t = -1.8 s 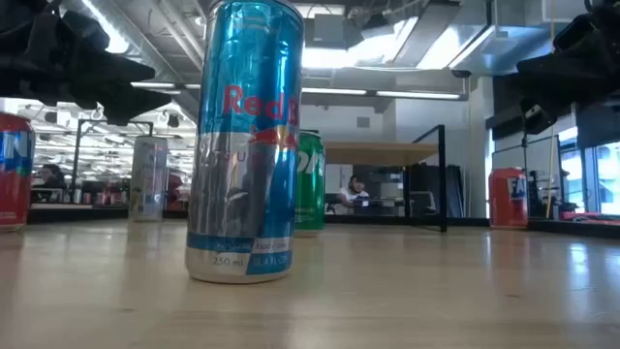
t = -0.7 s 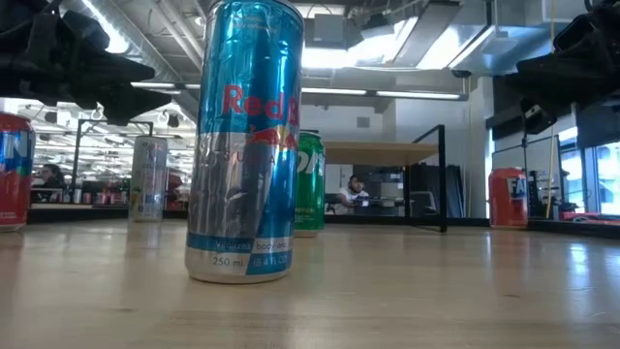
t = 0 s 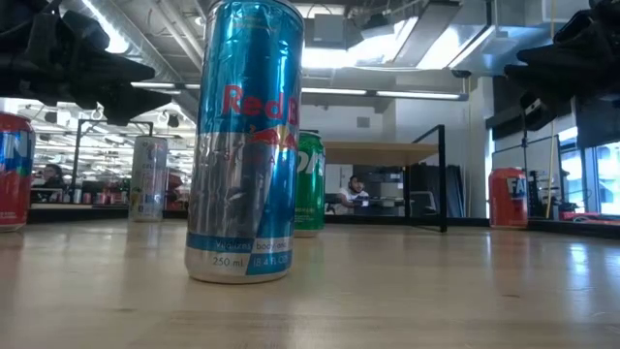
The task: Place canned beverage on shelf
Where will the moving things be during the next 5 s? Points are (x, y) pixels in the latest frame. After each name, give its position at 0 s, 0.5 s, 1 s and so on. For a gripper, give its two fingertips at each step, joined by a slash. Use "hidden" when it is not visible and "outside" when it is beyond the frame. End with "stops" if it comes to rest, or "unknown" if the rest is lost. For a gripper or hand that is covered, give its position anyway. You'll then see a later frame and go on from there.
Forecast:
green Sprite can: (298, 183) (298, 183) (298, 183) (298, 183) (298, 183) (298, 183) (298, 183) (300, 147) (336, 88) (384, 72) (392, 111)
robot's left gripper: (171, 100)/(155, 76) (172, 98)/(157, 74) (166, 36)/outside (167, 37)/outside (166, 33)/outside (176, 25)/outside (205, 50)/(194, 8) (205, 49)/(195, 8) (205, 51)/(197, 11) stops
robot's right gripper: (515, 59)/(505, 70) (484, 57)/(481, 69) (433, 29)/(434, 39) (356, 18)/(360, 38) (328, 64)/(339, 86) (302, 83)/(316, 107) (288, 146)/(302, 159) (286, 152)/(297, 161) (331, 27)/(340, 46) (384, 57)/(398, 63) (379, 93)/(393, 98)

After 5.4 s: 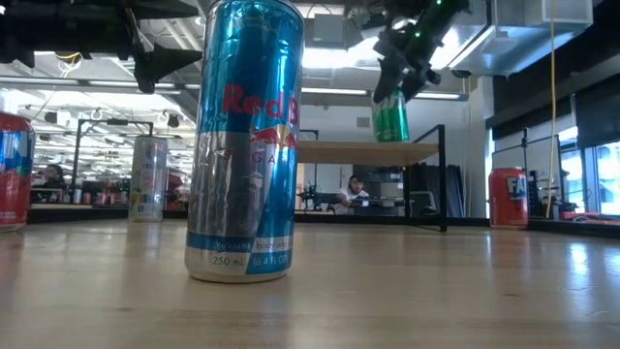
green Sprite can: hidden hidden hidden hidden hidden hidden hidden hidden (596, 41) (519, 55) (415, 81)
robot's left gripper: (205, 55)/(200, 14) (205, 55)/(200, 15) (204, 57)/(201, 17) (205, 54)/(198, 9) (220, 14)/outside outside outside outside outside outside outside
robot's right gripper: (379, 102)/(393, 108) (383, 106)/(399, 111) (396, 80)/(413, 89) outside/(462, 16) outside outside outside outside outside (458, 17)/(468, 41) (410, 68)/(421, 80)

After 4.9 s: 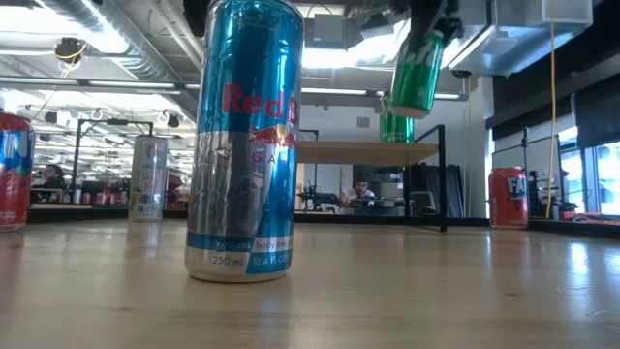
green Sprite can: (417, 75) (410, 106) (409, 107) stops
robot's left gripper: outside outside stops
robot's right gripper: (413, 56)/(424, 70) (405, 93)/(417, 102) (404, 93)/(415, 103) (403, 91)/(414, 101) (399, 94)/(412, 107) (400, 74)/(411, 86) (436, 60)/(452, 66) (482, 123)/(505, 118) (481, 154)/(505, 145) (485, 176)/(508, 165) (488, 182)/(510, 171)

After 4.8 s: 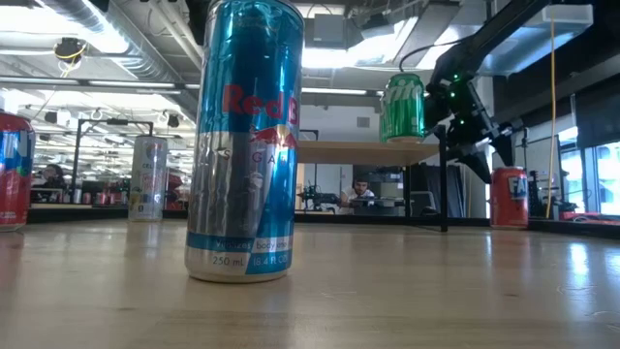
orange Fanta can: (509, 198) (507, 198) (505, 198) (504, 196) (504, 188) (504, 179) (507, 166) (506, 185) (531, 210) (511, 214) (471, 213)
robot's left gripper: (255, 0)/outside (255, 1)/outside (255, 3)/outside (256, 4)/outside (256, 5)/outside (257, 12)/outside stops
robot's right gripper: (489, 183)/(510, 171) (482, 178)/(504, 171) (485, 166)/(508, 158) (484, 179)/(507, 170) (482, 184)/(506, 178) (481, 175)/(499, 172) (494, 147)/(512, 145) (490, 126)/(507, 126) (488, 120)/(504, 121) (472, 117)/(497, 123) (447, 176)/(485, 188)

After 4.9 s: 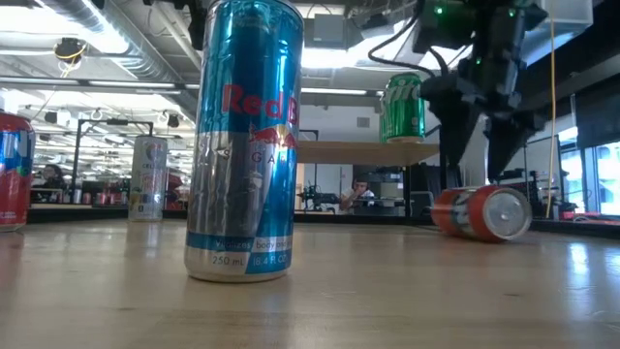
orange Fanta can: (480, 213) (437, 212) (405, 191) (371, 160) (335, 87) (316, 52) (312, 43) (314, 40) hidden hidden hidden
robot's left gripper: (258, 16)/outside (258, 16)/outside (259, 17)/outside (258, 42)/outside (269, 69)/(265, 27) (278, 60)/(275, 20) (290, 53)/(287, 9) (284, 30)/outside outside outside outside
robot's right gripper: (452, 168)/(489, 179) (423, 207)/(461, 220) (426, 212)/(446, 220) (400, 166)/(413, 178) (346, 79)/(357, 98) (336, 66)/(347, 87) (331, 59)/(341, 82) (341, 26)/(350, 61) outside outside outside

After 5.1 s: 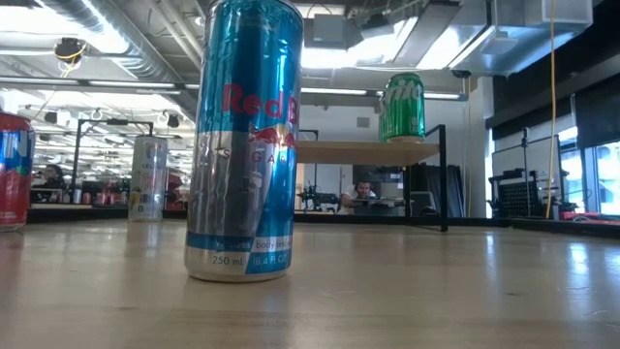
orange Fanta can: hidden hidden hidden hidden (356, 59) (354, 102) (354, 112) stops
robot's left gripper: outside outside outside (284, 8)/outside (276, 55)/(280, 6) (277, 53)/(281, 2) (277, 54)/(282, 4) (277, 54)/(282, 4) (278, 53)/(284, 4) (260, 39)/outside (130, 66)/(154, 33)
robot's right gripper: outside outside outside outside (343, 46)/(353, 58) (339, 94)/(349, 103) (341, 103)/(355, 109) (339, 110)/(355, 116) (337, 106)/(358, 114) outside/(353, 23) outside/(383, 3)

